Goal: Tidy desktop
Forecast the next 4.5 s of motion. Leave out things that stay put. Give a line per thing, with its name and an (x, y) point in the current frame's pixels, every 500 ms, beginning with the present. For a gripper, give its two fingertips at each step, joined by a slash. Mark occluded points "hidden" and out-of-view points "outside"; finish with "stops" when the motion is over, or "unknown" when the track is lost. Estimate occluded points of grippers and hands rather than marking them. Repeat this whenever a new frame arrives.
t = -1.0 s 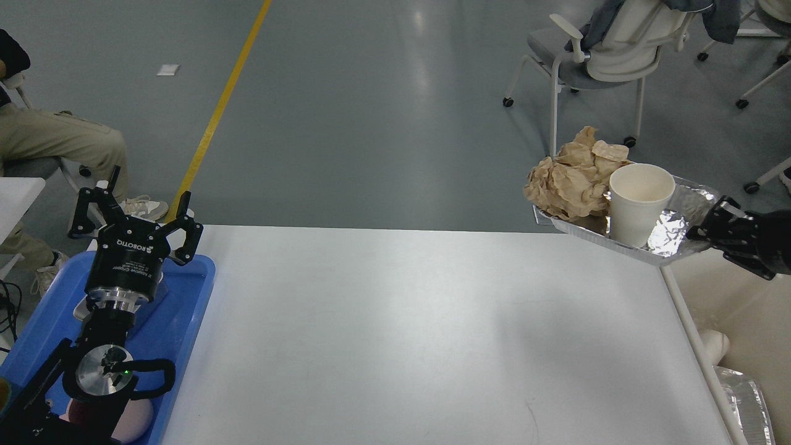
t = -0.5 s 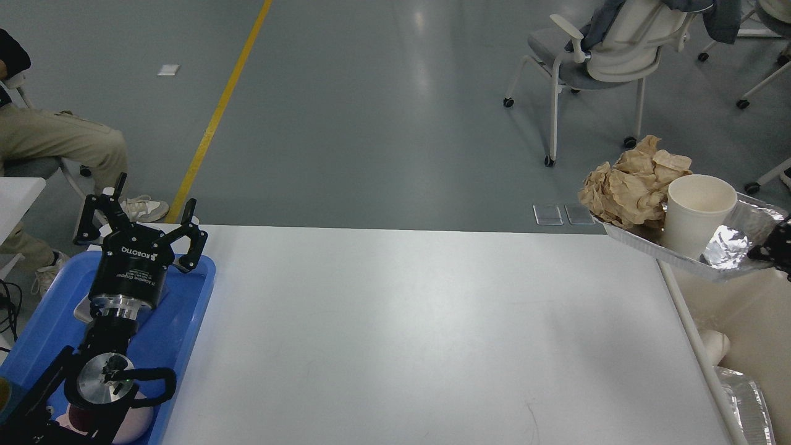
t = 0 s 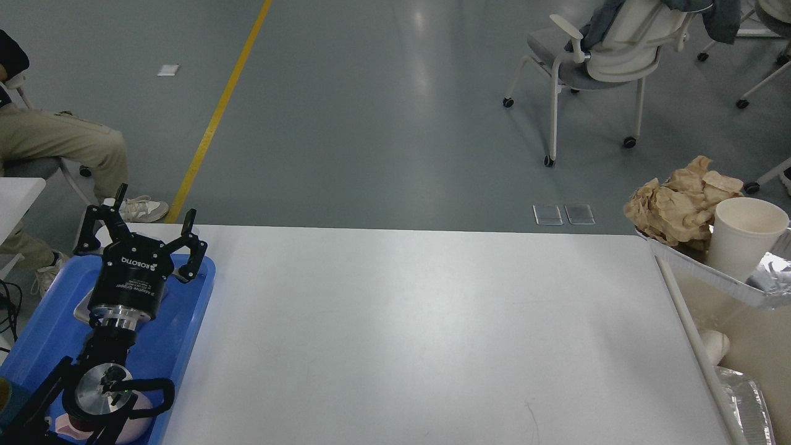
aluminium foil tray: (734, 260) (754, 288) (769, 298) (775, 342) (756, 395) (749, 386) (749, 385) (750, 386) hidden (750, 386)
crumpled brown paper: (681, 204) (734, 232) (761, 255) (755, 303) (730, 383) (729, 381) (729, 377) (730, 378) hidden (730, 378)
white paper cup: (745, 236) (781, 267) hidden hidden (760, 417) (762, 419) (760, 417) (761, 418) hidden (761, 418)
robot's left gripper: (132, 184)/(192, 208) (133, 191)/(193, 215) (135, 200)/(195, 224) (138, 200)/(198, 223) (137, 203)/(197, 226) (133, 203)/(194, 226) (115, 201)/(177, 224) (98, 208)/(162, 230) (61, 195)/(129, 219) (50, 190)/(120, 211)
robot's right gripper: outside outside outside outside outside outside (736, 223)/(755, 273) (606, 76)/(579, 128) (559, 126)/(511, 157) (552, 212)/(504, 232)

